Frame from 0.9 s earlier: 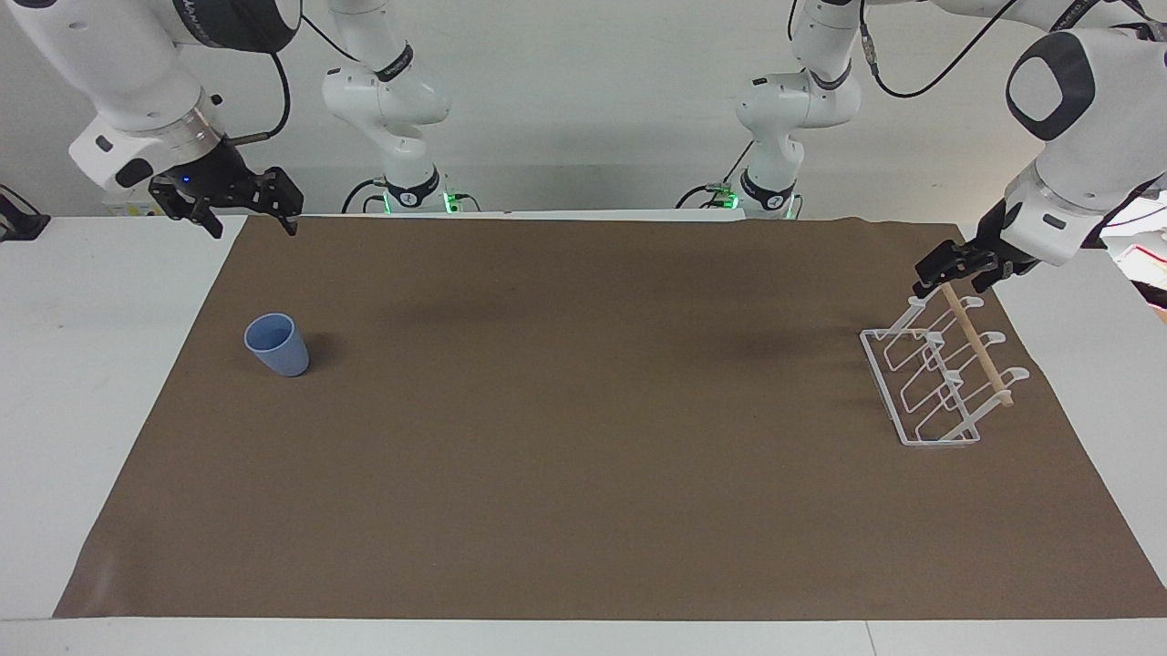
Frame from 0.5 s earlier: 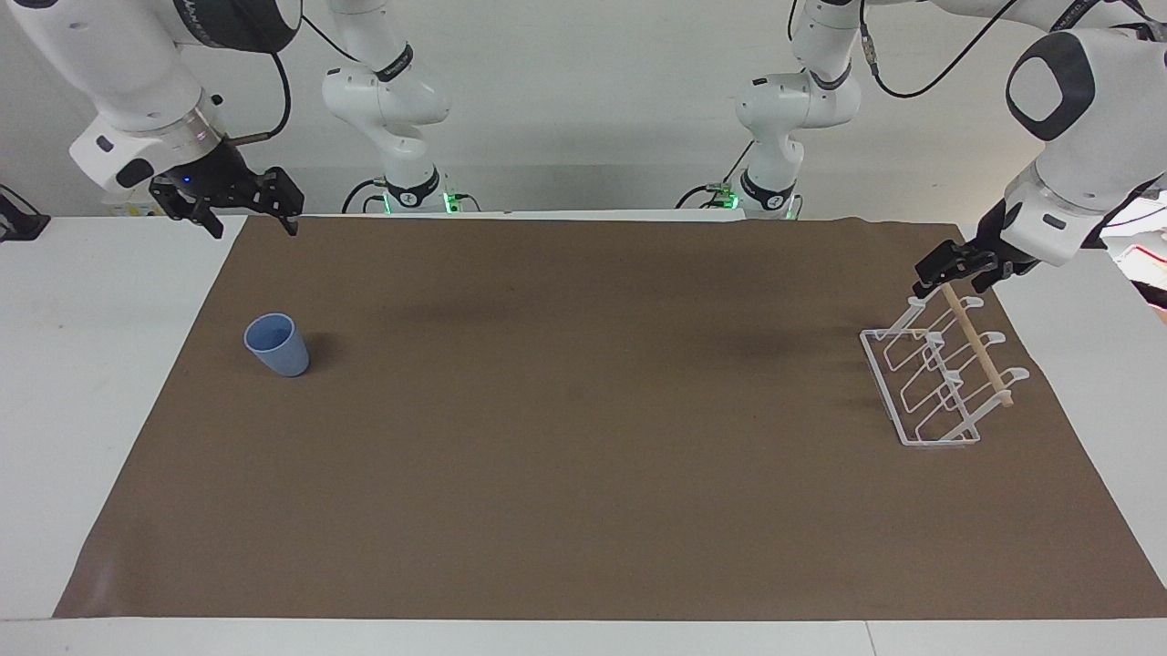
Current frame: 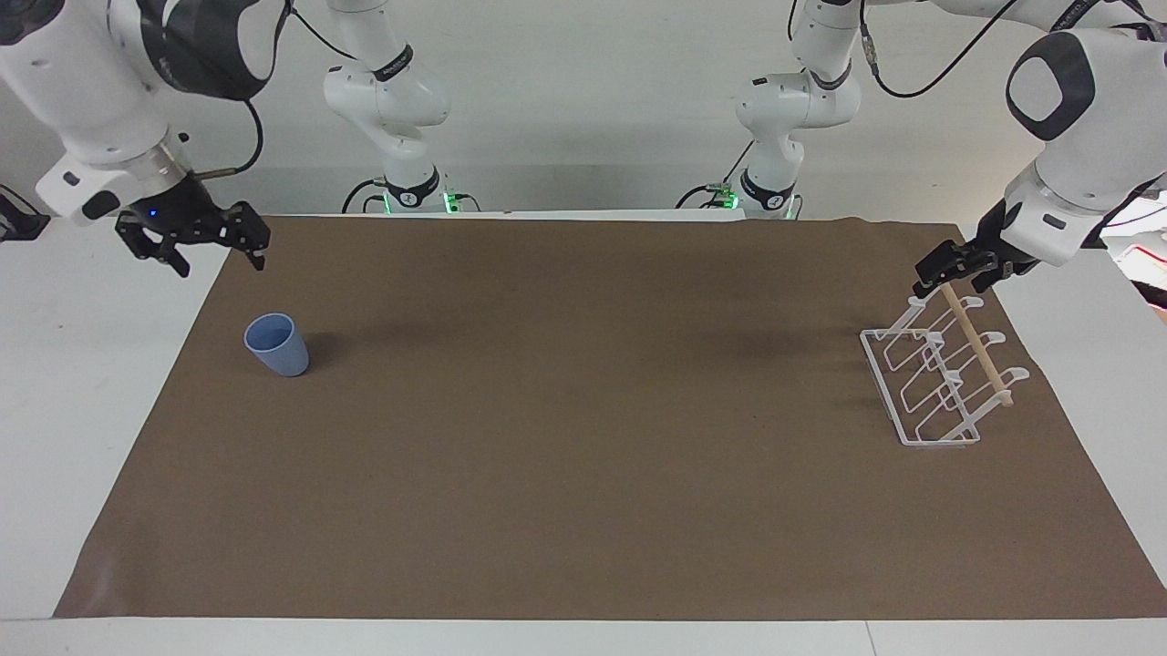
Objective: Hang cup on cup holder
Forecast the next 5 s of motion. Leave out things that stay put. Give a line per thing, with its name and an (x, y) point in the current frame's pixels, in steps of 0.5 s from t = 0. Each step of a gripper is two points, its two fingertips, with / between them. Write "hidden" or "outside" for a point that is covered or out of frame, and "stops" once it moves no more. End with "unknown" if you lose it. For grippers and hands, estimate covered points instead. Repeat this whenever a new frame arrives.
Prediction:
blue plastic cup: (277, 344) (277, 344) (277, 344) (277, 344) (283, 344) (366, 319) (508, 303) (629, 286) (663, 281) (667, 281) (715, 300)
robot's left gripper: (922, 292)/(977, 286) (922, 292)/(977, 286) (914, 290)/(969, 285) (907, 290)/(957, 278) (893, 298)/(931, 272) (864, 306)/(867, 262) (797, 312)/(783, 261) (715, 308)/(704, 258) (686, 318)/(679, 269) (676, 315)/(671, 274) (716, 329)/(708, 288)
robot's right gripper: (186, 281)/(254, 275) (224, 332)/(281, 321) (220, 352)/(273, 341) (246, 353)/(271, 347) (259, 351)/(262, 351) (351, 330)/(353, 329) (498, 314)/(499, 313) (616, 296)/(617, 295) (651, 289)/(652, 288) (649, 289)/(651, 289) (600, 308)/(614, 302)

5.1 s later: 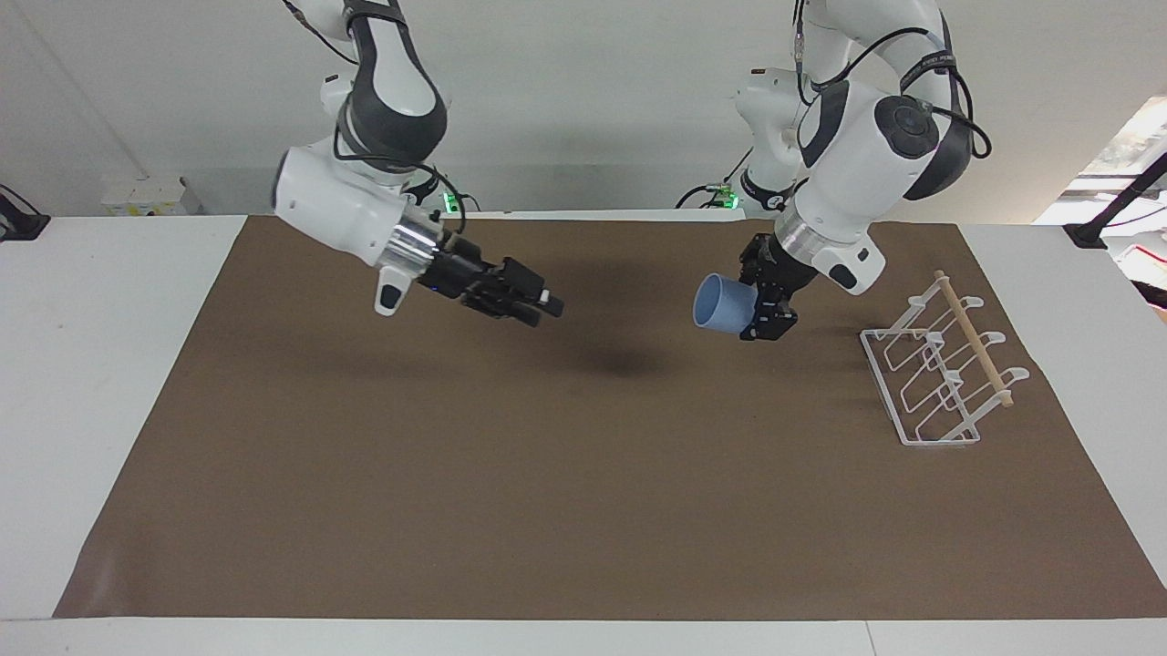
blue plastic cup: (731, 306) (826, 303) (923, 321) (956, 345) (959, 355) (935, 385) stops
robot's left gripper: (744, 336)/(735, 296) (840, 323)/(838, 280) (940, 344)/(923, 300) (986, 364)/(958, 321) (992, 369)/(960, 329) (987, 386)/(950, 338) (987, 347)/(945, 299) (1000, 335)/(984, 277) (988, 339)/(1020, 290) (945, 278)/(1005, 264) (931, 256)/(993, 261)
robot's right gripper: (545, 320)/(565, 311) (341, 294)/(390, 288) (244, 199)/(313, 204) (251, 206)/(319, 211) stops

